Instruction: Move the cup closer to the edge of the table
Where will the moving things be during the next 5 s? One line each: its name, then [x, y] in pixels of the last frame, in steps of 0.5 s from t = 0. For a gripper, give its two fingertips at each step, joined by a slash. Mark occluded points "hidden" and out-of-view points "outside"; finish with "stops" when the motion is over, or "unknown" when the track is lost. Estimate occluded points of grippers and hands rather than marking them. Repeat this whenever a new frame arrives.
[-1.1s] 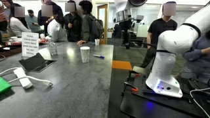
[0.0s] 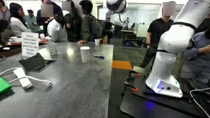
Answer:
white patterned paper cup: [85, 54] [85, 54] [85, 54] [85, 54] [85, 54] [85, 54] [85, 54] [84, 54] [85, 55] [89, 56] [96, 58]
gripper: [108, 43]/[102, 43] [100, 47]/[92, 47] [98, 48]/[90, 48] [96, 48]/[88, 48] [92, 50]/[87, 50] [89, 50]/[83, 50] [90, 49]/[83, 50] [87, 48]/[83, 49] [87, 52]/[87, 52] [91, 52]/[90, 53] [100, 54]/[99, 54]

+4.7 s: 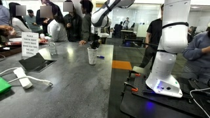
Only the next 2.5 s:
white patterned paper cup: [93, 56] [100, 59] stops
gripper: [95, 52]/[94, 53] [102, 56]/[102, 56] [103, 57]/[102, 57] [103, 57]/[102, 57] [105, 57]/[101, 58] [105, 49]/[99, 51]

